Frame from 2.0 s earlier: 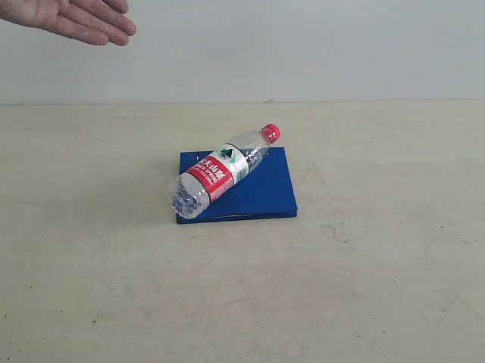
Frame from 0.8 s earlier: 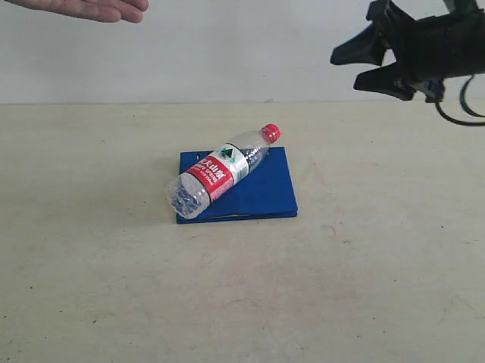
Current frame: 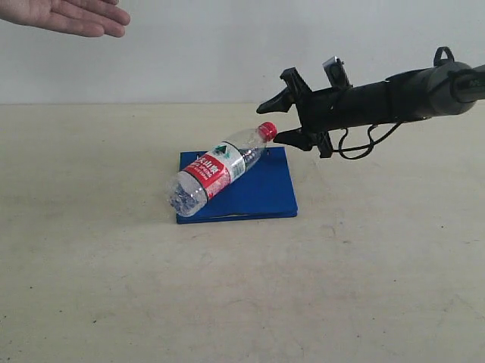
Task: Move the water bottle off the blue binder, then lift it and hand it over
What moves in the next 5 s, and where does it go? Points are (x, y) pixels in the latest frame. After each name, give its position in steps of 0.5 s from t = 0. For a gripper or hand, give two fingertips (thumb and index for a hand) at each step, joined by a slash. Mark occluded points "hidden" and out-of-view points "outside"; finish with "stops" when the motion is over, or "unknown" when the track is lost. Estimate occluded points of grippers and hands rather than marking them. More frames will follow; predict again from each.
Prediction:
clear water bottle with red cap: (220, 170) (223, 173) (216, 171) (220, 168) (242, 152) (293, 108) (313, 81) (314, 75) (311, 78) stops
human hand: (117, 1)/(128, 19) (112, 6)/(124, 25) (103, 10)/(116, 29) (92, 0)/(106, 19) (93, 0)/(106, 19) (99, 4)/(110, 26) (132, 48)/(141, 71) (174, 112)/(180, 131) (167, 110)/(172, 127) (120, 71)/(130, 89) (58, 10)/(75, 30)
robot's right gripper: (258, 110)/(273, 137) (256, 116)/(274, 141) (244, 123)/(257, 142) (250, 124)/(260, 138) (254, 87)/(267, 96) (285, 47)/(301, 48) (317, 24)/(333, 21) (325, 28)/(327, 28) (301, 34)/(323, 29) outside outside

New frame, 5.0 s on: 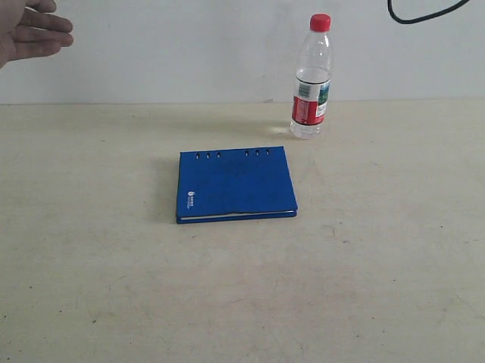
blue ring binder: (236, 185) (236, 185) (236, 185) (236, 185) (236, 185) (236, 185) (239, 184) (243, 184) (240, 178) (244, 171) (260, 167)
human hand: (54, 6)/(71, 26) (59, 0)/(78, 10) (60, 0)/(78, 4) (57, 0)/(76, 0) outside outside outside (138, 0)/(151, 8) (134, 0)/(148, 2) stops
robot's left gripper: outside outside outside (13, 226)/(16, 225) (143, 212)/(166, 205) (162, 187)/(184, 177) (168, 188)/(189, 179) (191, 193)/(210, 183) (192, 192)/(209, 184) (195, 181)/(197, 180) (172, 181)/(186, 177)
robot's right gripper: outside outside (374, 184)/(374, 184) (315, 249)/(325, 251) (346, 202)/(372, 213) (285, 191)/(324, 196) (288, 184)/(324, 193) (273, 184)/(299, 203) (268, 183)/(280, 194) (278, 189)/(278, 189) (305, 231)/(305, 231)

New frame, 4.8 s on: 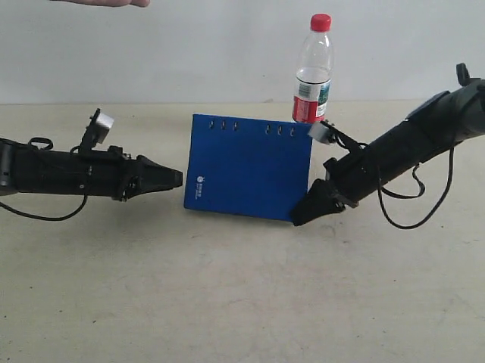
blue ring binder: (249, 168) (274, 166) (268, 167) (263, 168) (258, 169) (208, 131) (158, 94) (95, 68) (57, 57) (79, 32) (160, 57)
human hand: (135, 0)/(149, 0) outside outside outside outside outside outside (142, 14)/(121, 8) outside outside outside
robot's left gripper: (176, 183)/(185, 180) (178, 164)/(189, 173) (202, 147)/(212, 161) (240, 156)/(251, 174) (229, 175)/(243, 181) (230, 160)/(233, 162) (186, 117)/(191, 120) (67, 89)/(75, 93) outside outside outside
robot's right gripper: (291, 223)/(292, 223) (336, 212)/(336, 212) (341, 205)/(341, 204) (335, 202)/(335, 202) (326, 203)/(326, 203) (391, 201)/(391, 201) (417, 84)/(417, 84) outside outside outside outside

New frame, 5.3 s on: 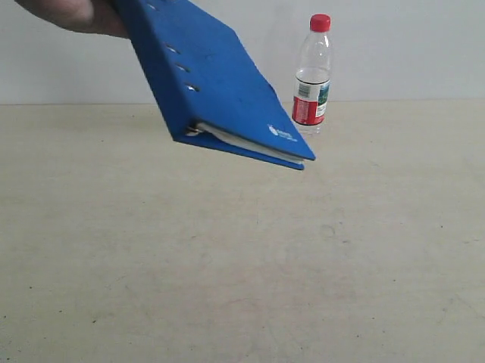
blue ring binder: (212, 80) (242, 85) (268, 67) (289, 70) (275, 104) (262, 107) (266, 101) (281, 124) (298, 156) (252, 93) (213, 18)
human hand: (167, 0)/(171, 34) (203, 2)/(205, 45) (212, 0)/(216, 38) outside (236, 10)/(234, 67) (224, 17)/(223, 74) (226, 9)/(225, 68) (229, 32)/(229, 94) (232, 63)/(234, 129) (168, 45)/(185, 98) (95, 2)/(112, 37)

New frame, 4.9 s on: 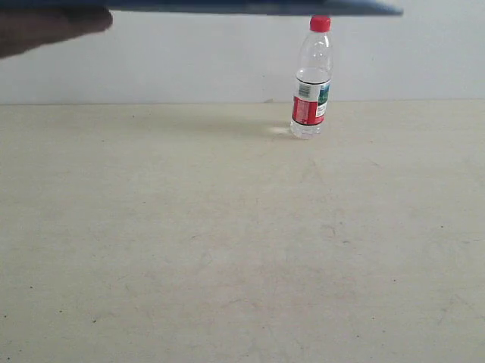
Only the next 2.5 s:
blue ring binder: (212, 2) (216, 80) (220, 158) (199, 145) (173, 136) (176, 170)
human hand: (99, 0)/(111, 18) (80, 10)/(117, 111) (61, 21)/(124, 204) (25, 5)/(110, 202) (28, 13)/(111, 185) (54, 62)/(124, 216)

